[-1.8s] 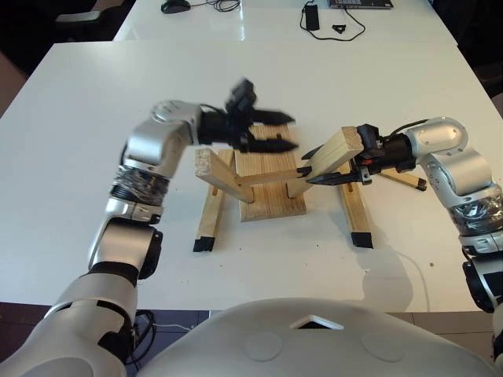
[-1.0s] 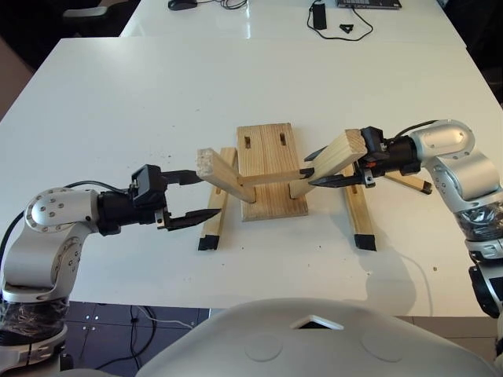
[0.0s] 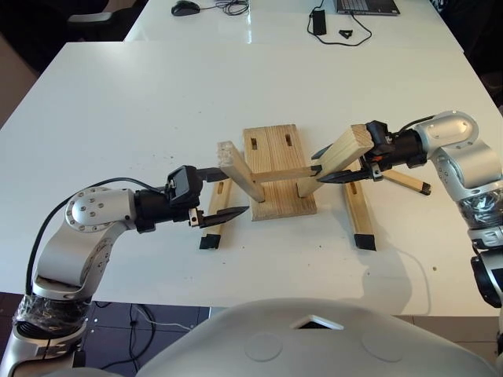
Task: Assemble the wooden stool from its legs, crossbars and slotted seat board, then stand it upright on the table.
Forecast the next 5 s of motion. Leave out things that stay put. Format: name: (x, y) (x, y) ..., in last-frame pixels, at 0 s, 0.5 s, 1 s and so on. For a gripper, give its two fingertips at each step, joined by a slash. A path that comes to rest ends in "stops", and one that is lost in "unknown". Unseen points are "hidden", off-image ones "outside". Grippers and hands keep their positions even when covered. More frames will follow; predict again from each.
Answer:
wooden stool leg: (241, 173) (237, 178) (235, 169) (235, 167) (236, 165) (236, 163) (237, 162) (237, 162) (245, 163) (251, 163) (251, 163)
short wooden crossbar: (286, 174) (282, 179) (281, 172) (281, 170) (281, 170) (282, 169) (283, 168) (283, 168) (291, 169) (296, 169) (296, 169)
wooden stool leg: (217, 199) (217, 199) (217, 199) (217, 199) (217, 199) (217, 199) (217, 199) (217, 199) (217, 199) (212, 196) (198, 188)
wooden stool leg: (354, 197) (354, 197) (354, 197) (354, 197) (354, 197) (354, 197) (354, 197) (354, 197) (354, 197) (365, 196) (383, 193)
left gripper: (237, 173)/(249, 207) (240, 184)/(251, 216) (244, 179)/(255, 208) (244, 177)/(255, 207) (216, 170)/(237, 191) (188, 163)/(220, 176) (160, 156)/(202, 161) (178, 129)/(213, 140) (189, 148)/(222, 161) (191, 161)/(221, 176) (185, 155)/(213, 172)
right gripper: (311, 158)/(316, 181) (307, 163)/(312, 185) (307, 158)/(311, 180) (307, 156)/(310, 178) (327, 153)/(322, 174) (347, 149)/(333, 169) (368, 146)/(345, 165) (403, 115)/(362, 117) (373, 134)/(337, 142) (363, 145)/(332, 159) (378, 139)/(349, 162)

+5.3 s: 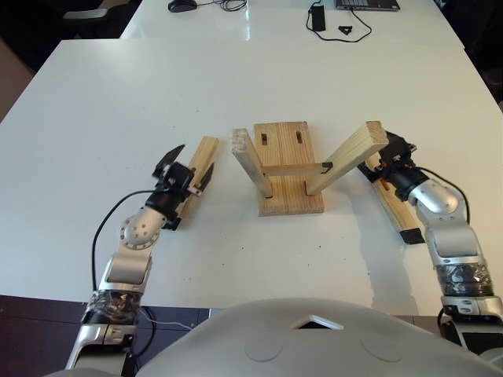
slotted wooden seat board: (287, 167) (289, 178) (282, 183) (273, 185) (265, 187) (264, 187) (269, 191) (277, 196) stops
wooden stool leg: (251, 163) (282, 189) (301, 187) (317, 178) (329, 170) (328, 170) (329, 149) (326, 118) stops
wooden stool leg: (347, 157) (364, 156) (348, 140) (324, 121) (304, 106) (301, 106) (279, 109) (244, 115) stops
short wooden crossbar: (296, 169) (317, 182) (317, 173) (313, 159) (309, 148) (307, 147) (298, 139) (284, 128) stops
wooden stool leg: (190, 182) (188, 183) (188, 183) (188, 183) (188, 183) (187, 183) (188, 183) (188, 183) (188, 183) (188, 183) (192, 195)
left gripper: (186, 144)/(214, 163) (246, 133)/(275, 160) (262, 134)/(287, 164) (266, 139)/(288, 169) (261, 135)/(280, 164) (229, 108)/(245, 135) (235, 135)/(247, 162) (232, 159)/(246, 185) (214, 141)/(233, 170) (174, 148)/(195, 174) (186, 176)/(208, 196)
right gripper: (380, 132)/(354, 159) (342, 209)/(338, 241) (335, 200)/(336, 233) (336, 170)/(336, 203) (335, 161)/(336, 193) (319, 217)/(318, 246) (304, 199)/(301, 226) (316, 173)/(310, 198) (350, 170)/(340, 196) (420, 165)/(404, 183) (429, 181)/(414, 193)

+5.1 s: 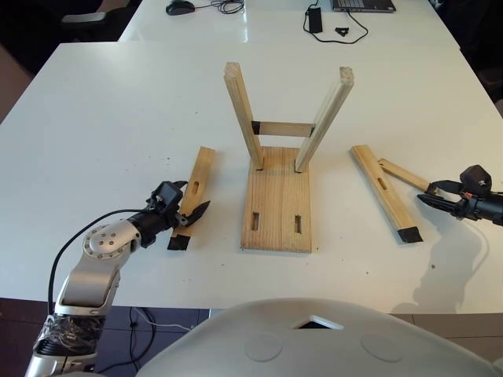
wooden stool leg: (193, 197) (216, 218) (217, 220) stops
short wooden crossbar: (407, 177) (405, 173) (441, 80) (392, 98) (343, 116) (309, 134) (287, 150) (218, 170) (200, 198) (204, 205) (206, 206)
left gripper: (189, 182)/(211, 201) (211, 202)/(231, 221) (212, 118)/(238, 146) (255, 111)/(275, 140) (297, 103)/(312, 133) (319, 112)/(329, 140) (297, 141)/(302, 162) (228, 161)/(231, 181) (210, 191)/(209, 207) (213, 198)/(212, 213) (216, 199)/(214, 215)
right gripper: (431, 184)/(417, 196) (424, 185)/(416, 192) (456, 108)/(444, 115) (413, 123)/(406, 137) (370, 139)/(367, 158) (341, 152)/(340, 174) (334, 161)/(334, 184) (339, 167)/(340, 191) (338, 171)/(336, 193) (335, 171)/(333, 192) (333, 170)/(330, 191)

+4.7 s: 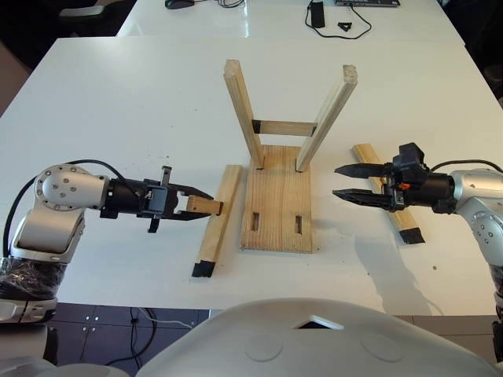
wooden stool leg: (219, 220) (215, 226) (213, 213) (210, 192) (210, 186) (211, 183) (210, 183) (210, 183) (210, 183) (198, 182) (192, 181)
short wooden crossbar: (204, 206) (207, 206) (206, 190) (197, 170) (195, 166) (196, 163) (194, 163) (194, 163) (195, 161) (188, 159) (182, 157)
left gripper: (214, 199)/(212, 214) (217, 200)/(216, 216) (215, 183)/(216, 198) (202, 171)/(209, 183) (194, 166)/(207, 181) (197, 131)/(210, 153) (202, 68)/(221, 84) (206, 90)/(222, 101) (253, 185)/(264, 206) (215, 203)/(223, 224) (185, 196)/(199, 212)
right gripper: (334, 170)/(332, 192) (332, 169)/(329, 190) (333, 165)/(329, 186) (334, 162)/(331, 182) (334, 160)/(331, 181) (335, 163)/(331, 183) (333, 163)/(329, 183) (330, 163)/(326, 183) (333, 164)/(329, 184) (336, 165)/(330, 184) (339, 168)/(332, 187)

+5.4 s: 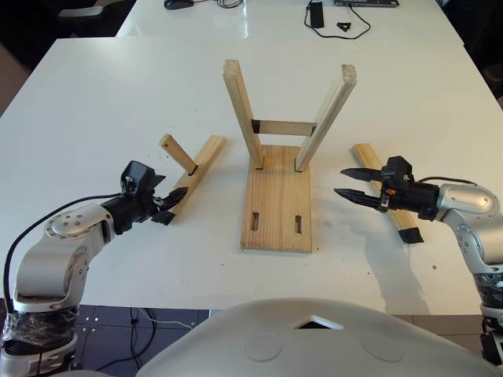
slotted wooden seat board: (277, 196) (277, 196) (277, 196) (277, 196) (277, 196) (277, 196) (277, 196) (277, 196) (277, 196) (277, 194) (274, 187)
wooden stool leg: (326, 118) (326, 118) (326, 118) (326, 118) (326, 118) (326, 118) (326, 118) (326, 118) (326, 118) (324, 115) (314, 107)
wooden stool leg: (244, 115) (244, 115) (244, 115) (244, 115) (244, 115) (244, 115) (244, 115) (244, 115) (244, 115) (242, 113) (236, 108)
short wooden crossbar: (284, 128) (284, 128) (284, 128) (284, 128) hidden hidden (284, 128) (284, 128) (284, 128) (282, 126) (274, 119)
wooden stool leg: (191, 179) (182, 148) (172, 117) (217, 90) (344, 71) (373, 75) (376, 79) (370, 76) (354, 142) (340, 186) (331, 186)
short wooden crossbar: (178, 154) (162, 124) (145, 95) (159, 66) (220, 37) (239, 52) (248, 66) (255, 59) (274, 140) (282, 192) (276, 193)
left gripper: (166, 177)/(188, 188) (159, 154)/(181, 163) (151, 131)/(174, 138) (180, 116)/(203, 130) (264, 113)/(287, 146) (288, 119)/(309, 154) (291, 126)/(311, 163) (269, 140)/(293, 182) (239, 177)/(255, 209) (222, 202)/(233, 226) (223, 202)/(234, 226)
right gripper: (340, 172)/(333, 190) (350, 158)/(341, 177) (359, 145)/(350, 163) (366, 124)/(355, 145) (369, 91)/(355, 117) (346, 101)/(332, 124) (323, 113)/(310, 132) (326, 105)/(313, 124) (322, 153)/(316, 176) (316, 185)/(315, 210) (305, 184)/(307, 208)

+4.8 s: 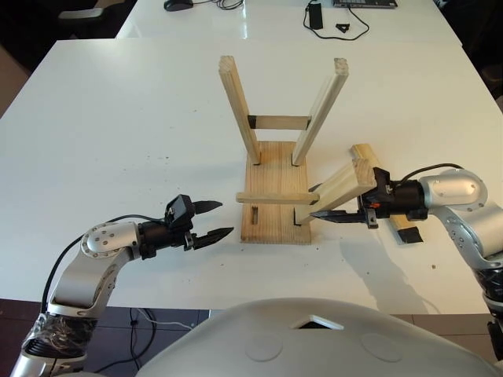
slotted wooden seat board: (276, 191) (270, 181) (270, 179) (271, 173) stops
wooden stool leg: (320, 112) (304, 101) (302, 101) (305, 94) (307, 90) stops
wooden stool leg: (240, 110) (230, 104) (230, 103) (231, 97) (232, 92) stops
short wooden crossbar: (279, 123) (266, 113) (266, 112) (268, 105) (269, 101) stops
wooden stool leg: (335, 192) (326, 175) (322, 172) (325, 167) stops
wooden stool leg: (387, 193) (387, 193) (387, 193) (387, 193) (387, 193) (387, 193) (385, 189) (381, 181) (385, 156) (401, 91) (413, 39)
short wooden crossbar: (277, 198) (273, 185) (270, 181) (272, 177) stops
left gripper: (223, 204)/(234, 229) (223, 200)/(234, 223) (226, 197)/(237, 221) (224, 194)/(236, 217) (219, 195)/(233, 216) (212, 199)/(229, 217) (215, 199)/(233, 216) (209, 188)/(228, 204) (223, 143)/(246, 162) (291, 68)/(318, 96) (344, 8)/(375, 44)
right gripper: (308, 190)/(309, 214) (301, 176)/(303, 198) (298, 173)/(301, 195) (309, 171)/(309, 194) (340, 174)/(334, 196) (380, 184)/(366, 199) (387, 176)/(370, 191) (382, 170)/(365, 183) (390, 150)/(375, 166) (411, 94)/(398, 122) (428, 49)/(417, 87)

